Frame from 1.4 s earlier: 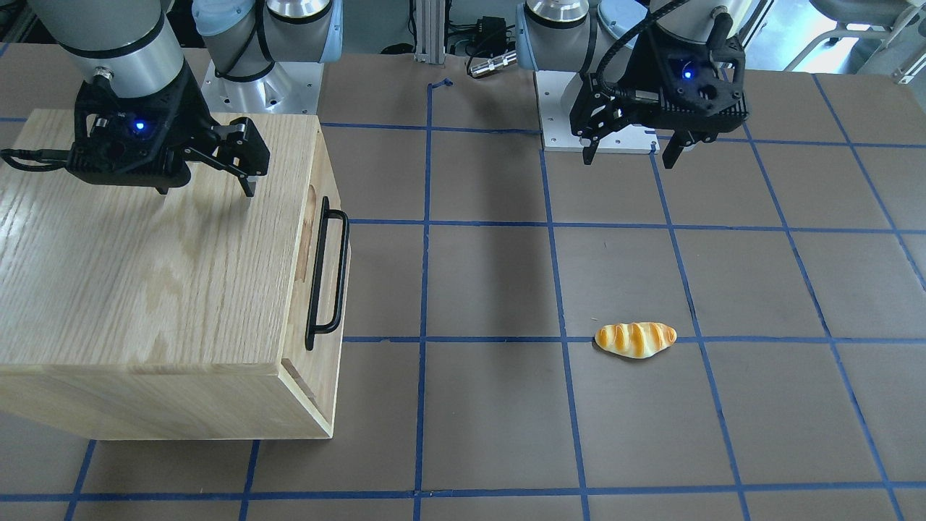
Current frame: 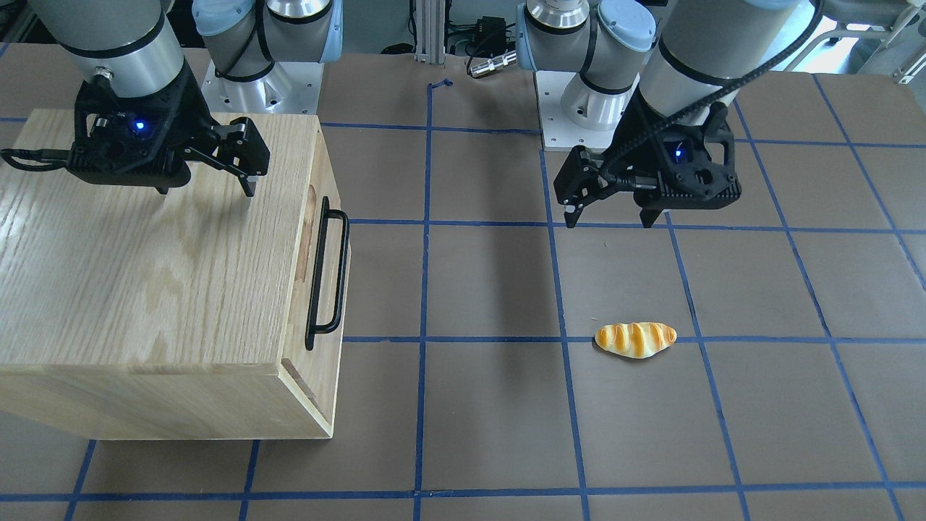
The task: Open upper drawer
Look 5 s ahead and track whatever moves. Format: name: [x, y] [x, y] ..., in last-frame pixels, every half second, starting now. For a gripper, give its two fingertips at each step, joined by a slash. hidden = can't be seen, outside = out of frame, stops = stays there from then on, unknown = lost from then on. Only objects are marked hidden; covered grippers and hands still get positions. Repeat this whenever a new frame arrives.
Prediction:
wooden drawer with black handle: [205, 266] [205, 266] [205, 266] [205, 266] [205, 266] [208, 266] [217, 266] [242, 266] [267, 266] [305, 266] [346, 266]
robot's left gripper: [640, 220]/[571, 221] [558, 278]/[493, 279] [435, 281]/[370, 272] [399, 280]/[333, 270] [386, 279]/[321, 268] [395, 284]/[331, 273] [402, 286]/[339, 276] [417, 287]/[354, 276] [457, 294]/[395, 285] [494, 291]/[433, 286] [535, 293]/[477, 291]

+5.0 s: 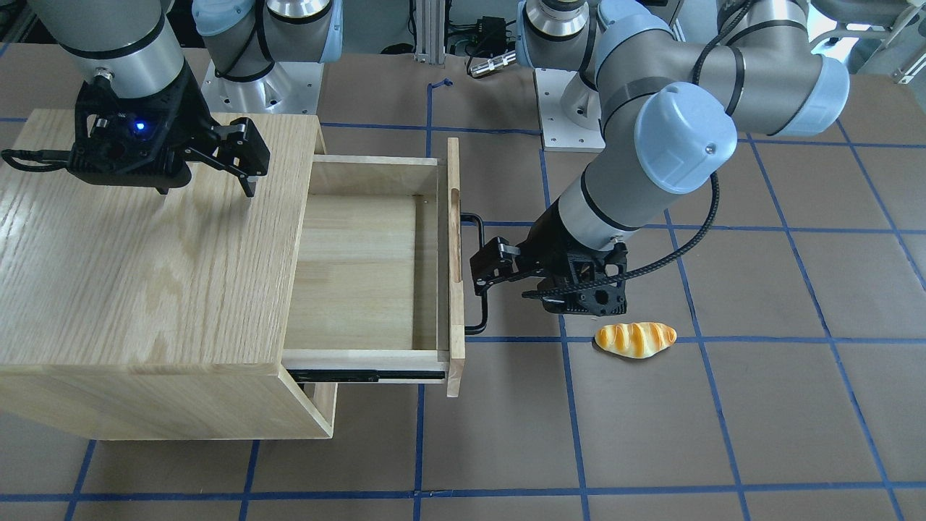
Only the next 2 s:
robot's left gripper: [537, 293]/[478, 291] [568, 286]/[511, 286] [642, 226]/[577, 227] [687, 161]/[614, 163] [698, 172]/[623, 175]

